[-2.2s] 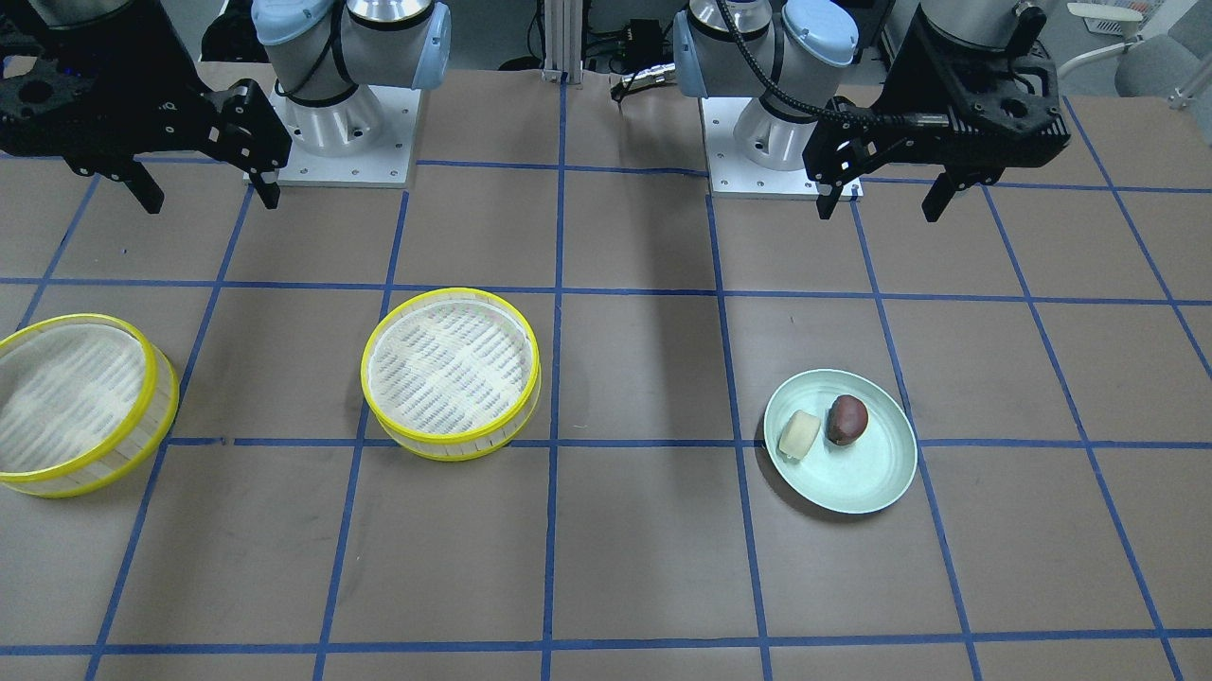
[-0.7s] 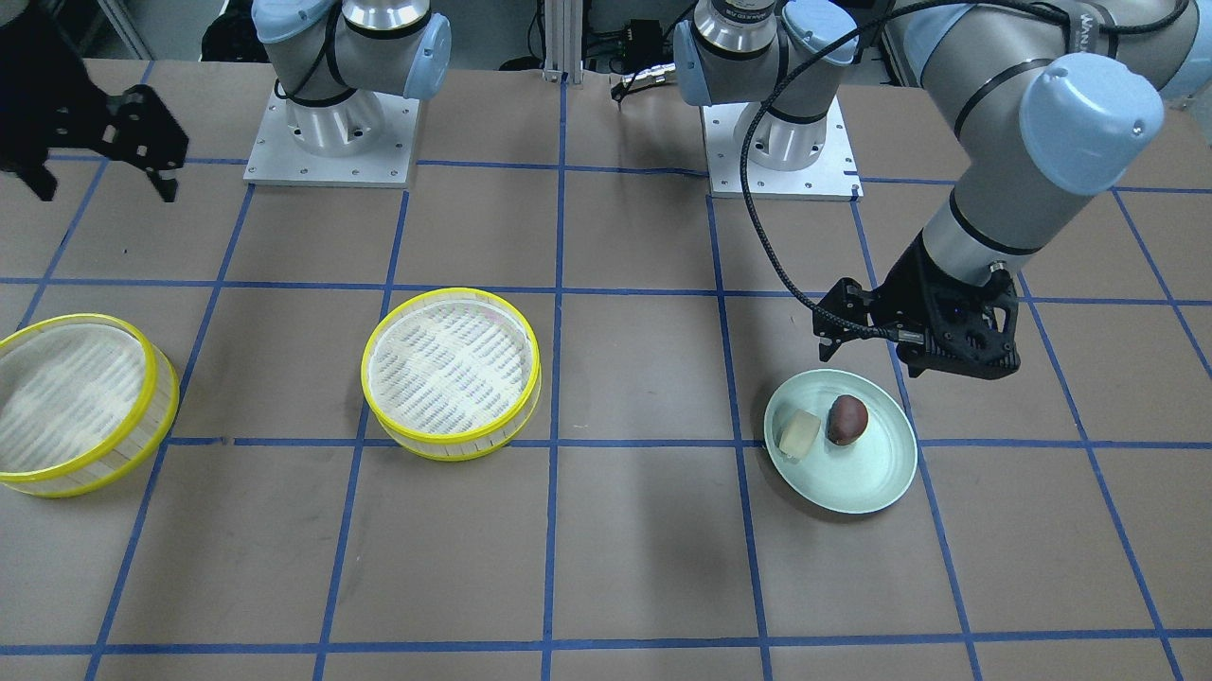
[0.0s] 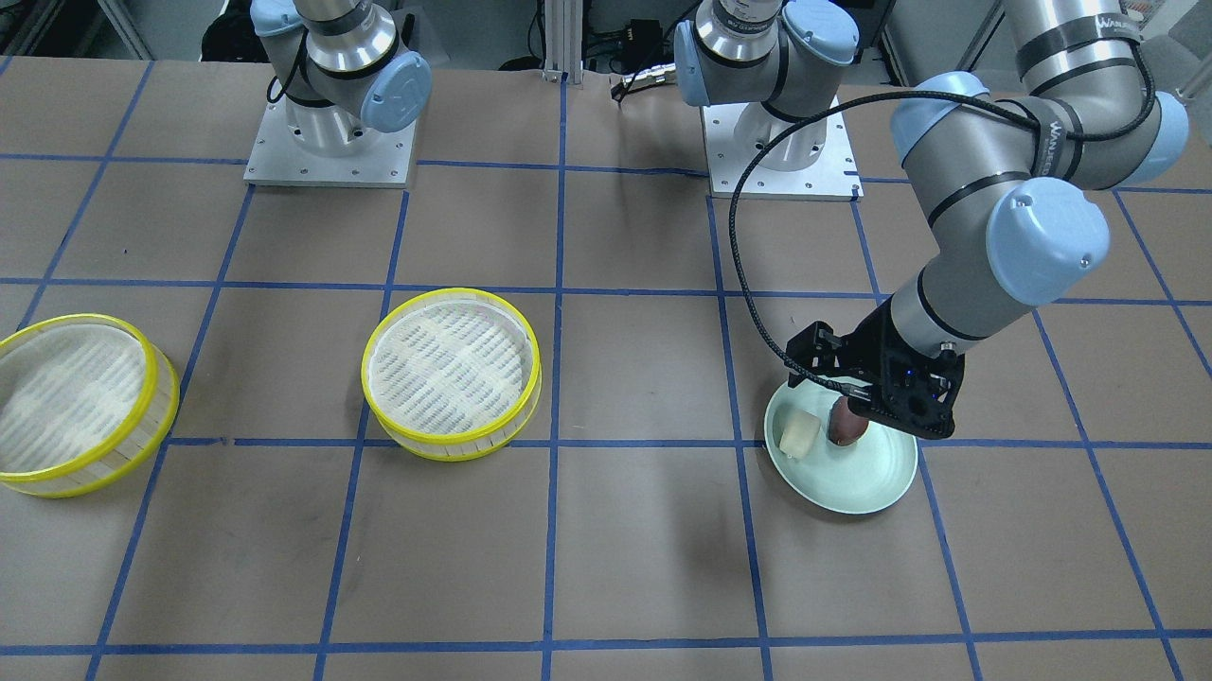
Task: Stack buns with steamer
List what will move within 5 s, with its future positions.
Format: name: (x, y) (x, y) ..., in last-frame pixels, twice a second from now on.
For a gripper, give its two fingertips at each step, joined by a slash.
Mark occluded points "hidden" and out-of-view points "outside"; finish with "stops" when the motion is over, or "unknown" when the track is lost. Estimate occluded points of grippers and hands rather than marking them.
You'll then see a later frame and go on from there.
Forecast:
white bun: (799, 435) (799, 435) (804, 436) (811, 438) (818, 440) (780, 426) (699, 398) (618, 369) (552, 354) (503, 345) (495, 348)
yellow-rimmed steamer tray: (76, 405) (76, 405) (75, 399) (74, 389) (73, 379) (98, 359) (149, 328) (200, 297) (206, 296) (225, 298) (274, 310)
robot's left gripper: (863, 405)/(792, 381) (841, 420)/(776, 397) (827, 433)/(767, 411) (805, 431)/(779, 420) (804, 429)/(804, 429) (843, 423)/(843, 423) (768, 399)/(767, 399) (626, 357)/(625, 357) (523, 334)/(523, 333) (513, 327)/(513, 327) (514, 334)/(509, 334)
robot's right gripper: outside outside outside outside outside outside (68, 328)/(59, 330) (100, 314)/(91, 315) (106, 313)/(97, 315) (112, 313)/(103, 314) (130, 315)/(121, 317)

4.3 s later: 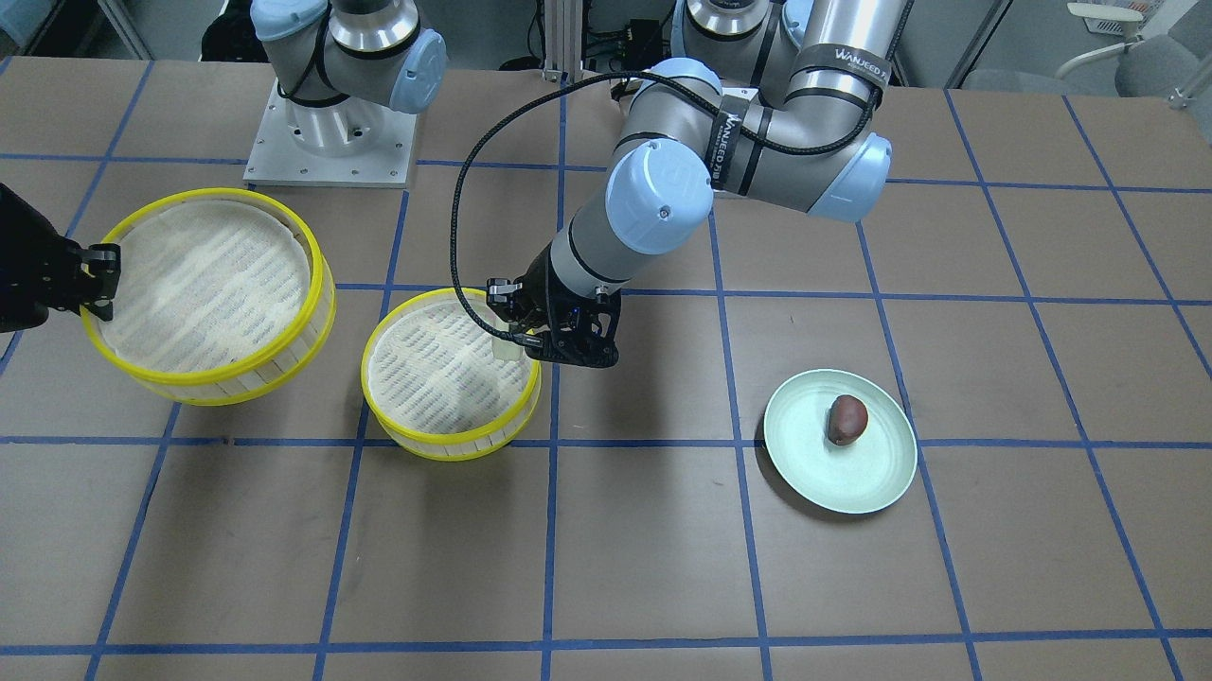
white bun: (506, 344) (498, 347) (490, 349) (482, 352) hidden hidden hidden hidden hidden hidden hidden
brown bun: (846, 420) (846, 420) (846, 420) (846, 420) (846, 420) (846, 420) (848, 424) (851, 429) (854, 434) (773, 399) (680, 358)
yellow-rimmed steamer tray: (210, 295) (259, 306) (307, 317) (356, 328) (395, 340) (433, 352) (444, 354) (443, 351) stops
robot's left gripper: (514, 330)/(514, 330) (513, 331)/(512, 331) (535, 349)/(495, 348) (726, 427)/(653, 423) (905, 446)/(829, 433) (905, 435)/(838, 406) (876, 432)/(817, 399) (863, 439)/(819, 414) (856, 435)/(844, 429) (814, 403)/(807, 402) (690, 357)/(684, 356)
robot's right gripper: (110, 313)/(101, 315) (122, 314)/(113, 315) (162, 317)/(153, 319) (255, 330)/(247, 331) (326, 375)/(319, 376) (356, 381)/(348, 382) (358, 367)/(351, 369) (359, 367)/(352, 369) (357, 368)/(350, 370) (356, 367)/(334, 373) (352, 353)/(268, 373)

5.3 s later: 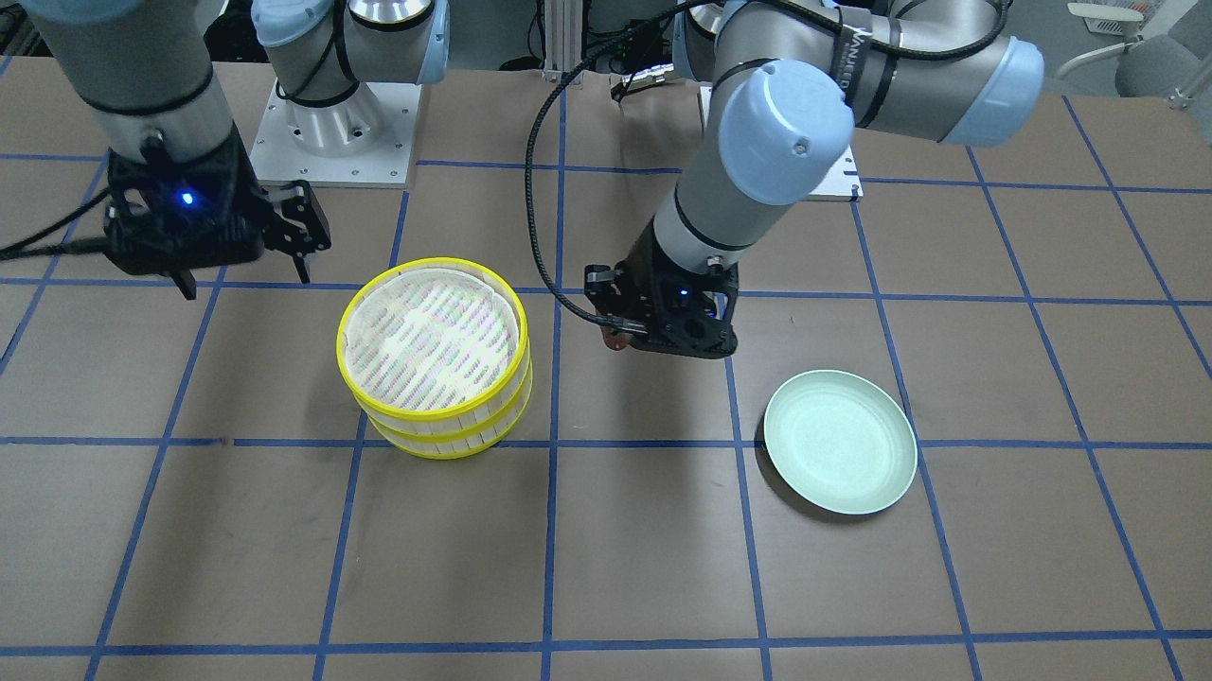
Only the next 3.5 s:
brown bun: (619, 331) (533, 302) (474, 290) (477, 314) (479, 336) (478, 332) stops
robot's left gripper: (623, 330)/(616, 329) (497, 288)/(491, 287) (478, 282)/(472, 281) (495, 296)/(455, 289) (549, 323)/(476, 314) (650, 325)/(569, 325) (790, 292)/(701, 290) (887, 243)/(793, 243)
robot's right gripper: (306, 277)/(202, 292) (275, 203)/(158, 210) (296, 198)/(185, 204) (300, 195)/(190, 199) (301, 196)/(193, 201) (303, 203)/(192, 209) stops

